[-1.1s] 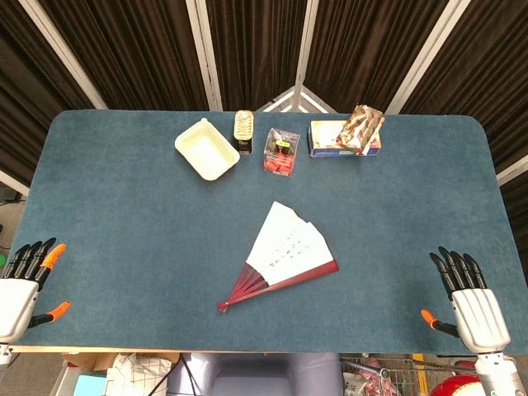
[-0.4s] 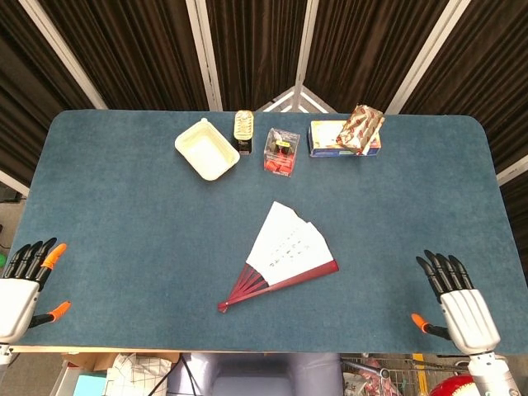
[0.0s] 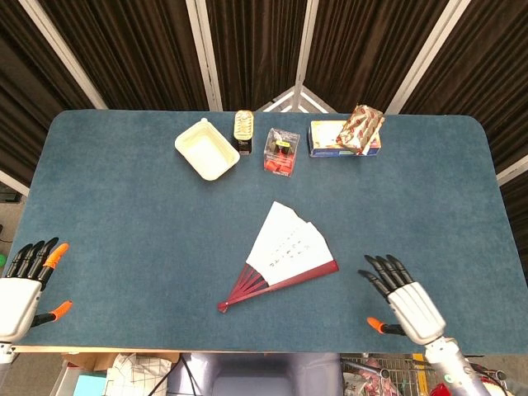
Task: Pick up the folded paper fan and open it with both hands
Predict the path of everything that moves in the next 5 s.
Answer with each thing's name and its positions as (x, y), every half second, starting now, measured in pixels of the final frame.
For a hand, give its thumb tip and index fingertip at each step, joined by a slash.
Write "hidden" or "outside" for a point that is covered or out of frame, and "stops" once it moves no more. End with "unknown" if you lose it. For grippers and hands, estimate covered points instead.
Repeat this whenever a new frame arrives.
paper folding fan with red ribs: (283, 253) (283, 253) (283, 253) (283, 253) (283, 253) (283, 253) (283, 255) (282, 252) (281, 237) (275, 226) (263, 219)
left robot hand: (72, 302)/(68, 244) (72, 302)/(68, 244) (73, 302)/(68, 244) (73, 301)/(68, 244) (72, 301)/(68, 243) (71, 301)/(67, 242) (71, 300)/(66, 242) (71, 301)/(66, 242) (72, 299)/(68, 239) (87, 284)/(86, 225) (140, 258)/(147, 204)
right robot hand: (367, 318)/(358, 271) (324, 322)/(316, 291) (304, 316)/(297, 291) (287, 308)/(281, 284) (273, 305)/(268, 284) (262, 306)/(258, 286) (256, 303)/(253, 289) (254, 291)/(251, 283) (257, 258)/(255, 250) (262, 224)/(261, 217) (253, 209)/(252, 202)

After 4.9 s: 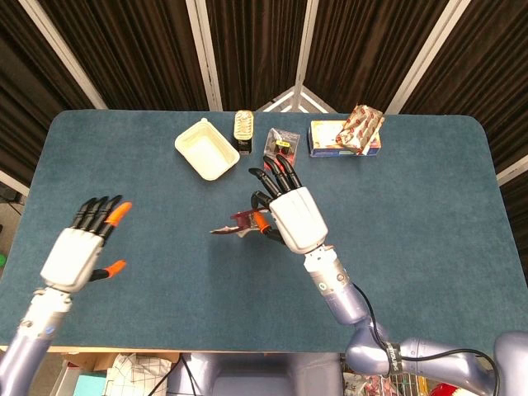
paper folding fan with red ribs: (264, 223) (260, 207) (255, 200) (255, 200) (252, 203) (255, 201) (273, 193) (296, 192) (300, 203) (298, 216) (275, 255)
left robot hand: (125, 262)/(130, 204) (181, 247)/(192, 205) (215, 239)/(220, 198) (225, 233)/(228, 196) (218, 221)/(220, 202) (205, 214)/(206, 201) (181, 203)/(183, 194) (170, 198)/(172, 190) (178, 206)/(180, 199) (181, 219)/(183, 212) (164, 246)/(167, 212)
right robot hand: (255, 213)/(254, 206) (246, 197)/(245, 191) (238, 191)/(237, 184) (240, 191)/(239, 183) (245, 191)/(245, 184) (259, 190)/(259, 183) (295, 186)/(294, 179) (329, 187)/(330, 181) (341, 200)/(341, 194) (351, 216)/(351, 210) (364, 246)/(355, 214)

